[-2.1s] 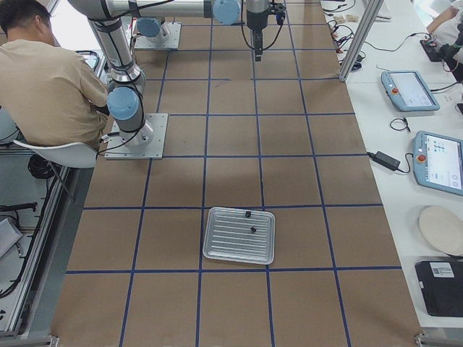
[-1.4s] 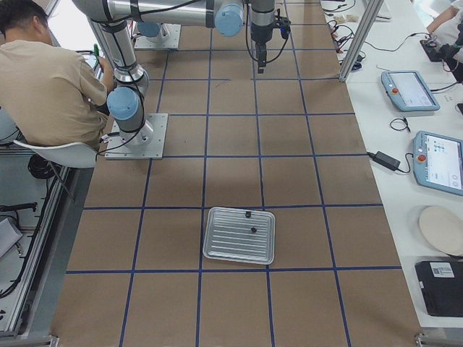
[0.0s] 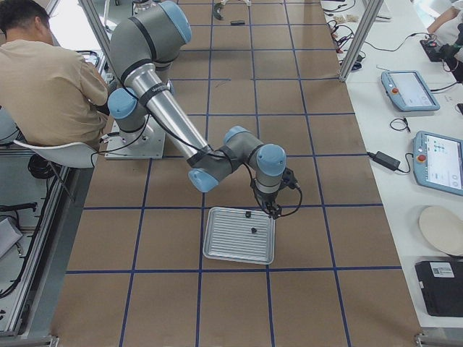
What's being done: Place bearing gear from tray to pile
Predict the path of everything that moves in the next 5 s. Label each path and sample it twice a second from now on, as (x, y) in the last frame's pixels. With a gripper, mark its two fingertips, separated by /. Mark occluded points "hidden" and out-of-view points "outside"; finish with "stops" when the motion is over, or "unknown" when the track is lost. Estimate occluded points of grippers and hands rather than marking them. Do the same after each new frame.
small black bearing gear: (253, 230) (253, 230) (253, 230) (253, 230) (253, 230) (258, 197) (264, 159) (267, 122) (245, 93) (228, 70) (231, 72)
robot's right gripper: (258, 197)/(271, 216) (250, 214)/(265, 231) (245, 219)/(259, 235) (246, 221)/(257, 235) (251, 228)/(255, 234) (256, 224)/(260, 229) (274, 176)/(278, 180) (265, 117)/(268, 121) (238, 78)/(238, 81) (227, 67)/(226, 70) (233, 64)/(232, 74)

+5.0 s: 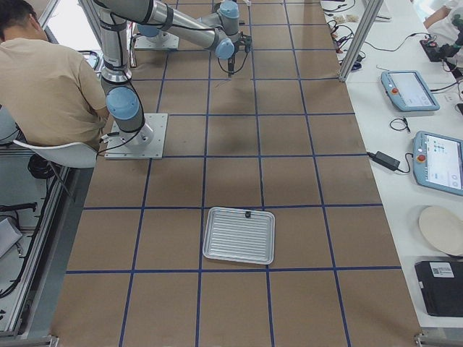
small black bearing gear: (231, 72) (231, 72) (231, 72) (231, 72) (231, 72) (231, 72) (231, 72) (231, 72) (237, 56) (249, 29) hidden
small black bearing gear: (248, 214) (248, 214) (248, 214) (248, 214) (248, 214) (248, 214) (248, 214) (248, 214) (248, 214) (248, 214) (251, 203)
robot's left gripper: outside/(234, 3) (232, 5)/(232, 14) (233, 25)/(232, 35) (236, 42)/(234, 52) (236, 57)/(233, 67) (232, 64)/(228, 74) (231, 67)/(228, 75) (230, 71)/(229, 74) (236, 62)/(235, 65) (249, 30)/(248, 32) (245, 12)/(244, 14)
robot's right gripper: (232, 64)/(231, 73) (245, 81)/(249, 95) (247, 126)/(259, 140) (236, 174)/(254, 187) (225, 203)/(246, 211) (233, 210)/(255, 215) (235, 213)/(256, 217) (237, 214)/(254, 217) (237, 213)/(254, 217) (241, 214)/(251, 217) (245, 211)/(251, 213)

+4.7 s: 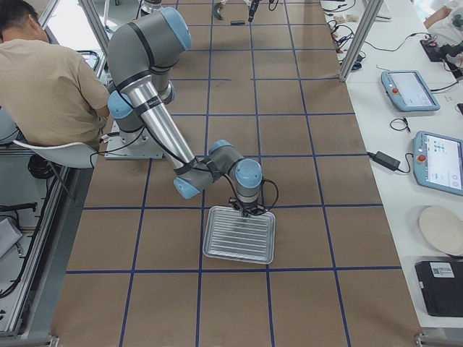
small black bearing gear: (247, 213) (254, 197) (260, 169) (266, 121) (255, 105) (244, 90) (232, 75) stops
robot's left gripper: (249, 20)/(249, 22) (244, 10)/(242, 11) (240, 5)/(239, 7) (237, 6)/(234, 9) (238, 1)/(233, 8) (240, 2)/(235, 9) (242, 4)/(240, 11) (244, 15)/(242, 23) (242, 35)/(241, 44) (236, 55)/(234, 65) (233, 65)/(231, 75)
robot's right gripper: (243, 214)/(249, 216) (248, 206)/(253, 208) (257, 169)/(262, 172) (263, 121)/(267, 124) (248, 79)/(249, 82) (232, 67)/(233, 71) (235, 62)/(236, 73) (252, 67)/(257, 80) (258, 46)/(264, 60) (247, 44)/(251, 58) (247, 43)/(250, 56)

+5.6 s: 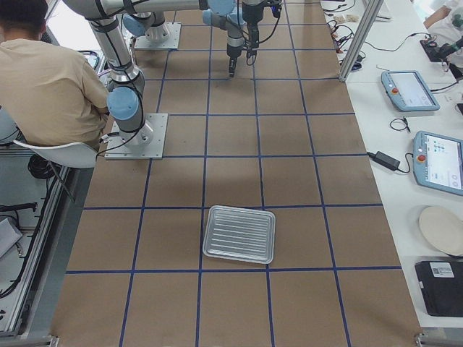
robot's left gripper: (232, 72)/(231, 76) (238, 65)/(237, 68) (247, 34)/(247, 37) (245, 9)/(244, 11) (238, 3)/(237, 5) (236, 7)/(235, 8) (237, 8)/(236, 9) (237, 8)/(236, 10) (238, 2)/(235, 8) outside/(235, 4) outside/(241, 4)

